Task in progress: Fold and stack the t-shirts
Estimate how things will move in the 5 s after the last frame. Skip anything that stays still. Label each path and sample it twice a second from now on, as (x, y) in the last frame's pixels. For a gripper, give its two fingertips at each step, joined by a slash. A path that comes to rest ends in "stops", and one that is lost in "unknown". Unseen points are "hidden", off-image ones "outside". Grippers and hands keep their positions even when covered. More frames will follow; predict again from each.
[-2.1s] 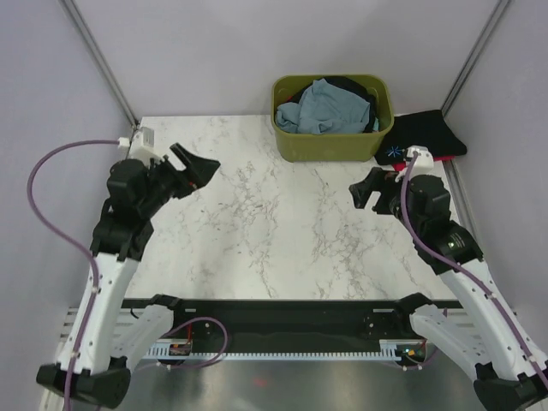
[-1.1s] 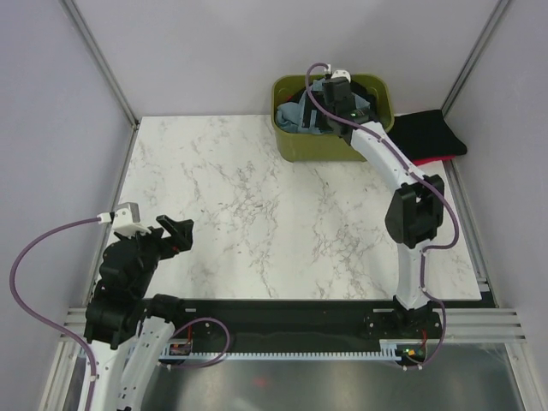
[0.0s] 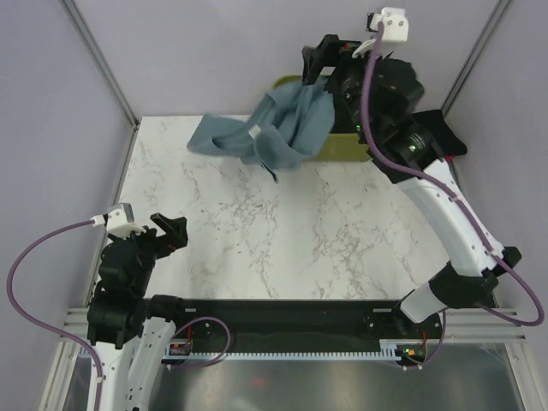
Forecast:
blue-grey t-shirt: (276, 129) (265, 202) (266, 205) (283, 209) (304, 214) (314, 216) (314, 216) (315, 215) (319, 211) (326, 205) (329, 210)
robot's left gripper: (156, 227)/(183, 217) (159, 226)/(186, 215) (171, 222)/(197, 213) (165, 221)/(192, 212) (165, 221)/(192, 211) (171, 221)/(197, 212) (168, 221)/(194, 212) (155, 222)/(182, 212) (155, 222)/(181, 211) (199, 211)/(221, 201) (263, 156)/(285, 149)
robot's right gripper: (301, 53)/(339, 54) (333, 188)/(363, 192) (254, 241)/(279, 231) (236, 248)/(260, 238) (325, 256)/(351, 262) (263, 249)/(292, 242) (233, 267)/(257, 255) (227, 268)/(245, 258) (266, 268)/(266, 268) (337, 291)/(337, 291) (320, 302)/(320, 302)

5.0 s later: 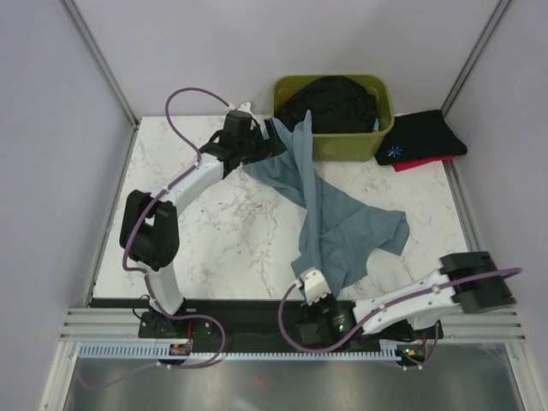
blue-grey t-shirt: (329, 211) (328, 215) (328, 215) (327, 214) (327, 212) (326, 210) (328, 211) (321, 219) (304, 224) stops
robot's left gripper: (263, 155)/(285, 148) (266, 162)/(288, 157) (314, 121)/(338, 129) (318, 165)/(322, 168) (198, 147)/(198, 147) (223, 207)/(244, 203) (290, 153)/(305, 152) (252, 181)/(253, 181) (177, 229)/(194, 210) (237, 189)/(257, 184) (243, 197)/(264, 196)
robot's right gripper: (319, 307)/(319, 307) (316, 315)/(316, 315) (314, 315)/(314, 315) (314, 315)/(314, 315) (314, 311)/(314, 311) (322, 251)/(322, 251) (328, 248)/(328, 248) (341, 243)/(341, 243) (355, 242)/(355, 242) (352, 251)/(352, 251) (350, 252)/(350, 252)

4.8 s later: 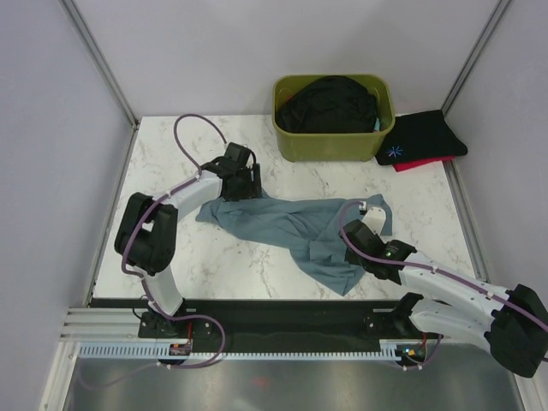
blue-grey t-shirt: (303, 225) (303, 225) (303, 225) (293, 215) (292, 182) (295, 226) (290, 234) (286, 242) (283, 246) stops
robot's left gripper: (239, 199)/(260, 196) (239, 200)/(255, 199) (239, 198)/(239, 198) (201, 153)/(201, 153) (52, 159)/(52, 159) (43, 143)/(43, 143) (152, 125)/(177, 122) (166, 170)/(193, 162) (187, 198)/(211, 188) (186, 204)/(207, 191) (181, 197)/(201, 183)
robot's right gripper: (350, 251)/(350, 251) (350, 252)/(350, 252) (350, 254)/(350, 254) (354, 182)/(354, 182) (523, 128)/(523, 128) outside (371, 88)/(405, 86) (360, 133)/(391, 135) (320, 200)/(346, 201) (328, 201)/(355, 204) (330, 198)/(354, 201)

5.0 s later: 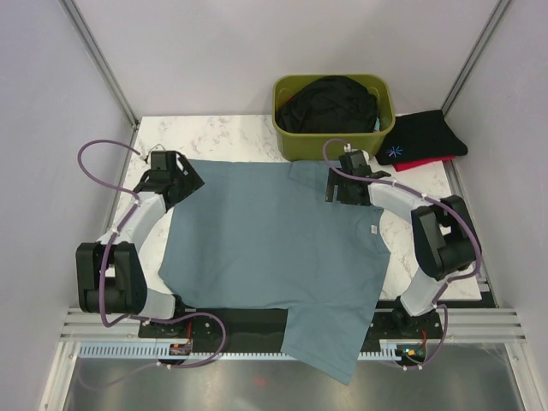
blue-grey t-shirt: (283, 246) (283, 246) (284, 243) (286, 231) (288, 216) stops
robot's left gripper: (181, 196)/(200, 182) (181, 204)/(198, 190) (207, 235)/(224, 224) (211, 217)/(227, 204) (210, 195)/(227, 181) (179, 241)/(196, 225) (172, 260)/(184, 241) (184, 248)/(184, 248) (186, 245)/(186, 245) stops
robot's right gripper: (330, 199)/(355, 201) (330, 204)/(353, 207) (337, 241)/(361, 247) (340, 210)/(364, 218) (345, 181)/(369, 189) (353, 185)/(380, 193) (347, 203)/(374, 210) (329, 237)/(357, 240) (326, 293)/(355, 292) (333, 306)/(359, 307) (347, 305)/(347, 305)

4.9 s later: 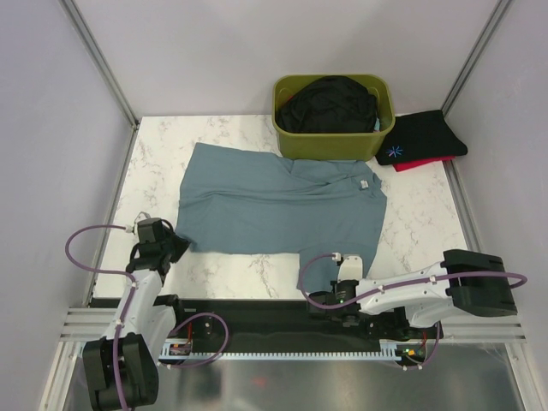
blue-grey t-shirt: (288, 215) (287, 211) (283, 212) (276, 206) (279, 202) stops
robot's left gripper: (187, 242)/(187, 242) (183, 222)/(183, 222) (178, 228)/(178, 228) (182, 221)/(182, 221) (184, 201)/(184, 201) (188, 186)/(188, 186) (185, 195)/(190, 191) (176, 205)/(188, 195) (183, 233)/(194, 219) (178, 229)/(188, 214) (178, 232)/(187, 217)
robot's right gripper: (347, 305)/(347, 305) (339, 277)/(339, 277) (354, 259)/(354, 259) (353, 211)/(353, 211) (355, 197)/(355, 197) (360, 192)/(360, 192) (354, 179)/(364, 180) (366, 190)/(394, 199) (358, 233)/(381, 245) (364, 246)/(384, 259) (374, 248)/(375, 249)

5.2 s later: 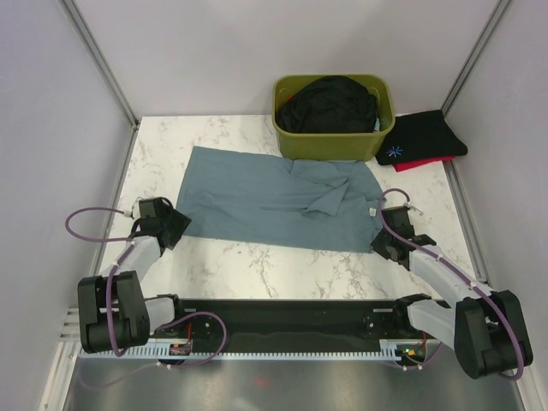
blue-grey t-shirt: (279, 201) (279, 200) (287, 204) (290, 221) (289, 229) stops
robot's left gripper: (179, 235)/(188, 220) (182, 228)/(182, 228) (178, 227)/(178, 227) (181, 247)/(188, 236) (176, 231)/(188, 220) (183, 225)/(194, 218) (184, 219)/(195, 213) stops
robot's right gripper: (374, 246)/(376, 247) (382, 242)/(383, 243) (399, 230)/(400, 231) (403, 228)/(422, 251) (383, 217)/(399, 231) (345, 232)/(360, 238) (339, 231)/(350, 235) (334, 228)/(340, 231) (309, 184)/(327, 188) (344, 177)/(359, 181) (344, 188)/(357, 192)

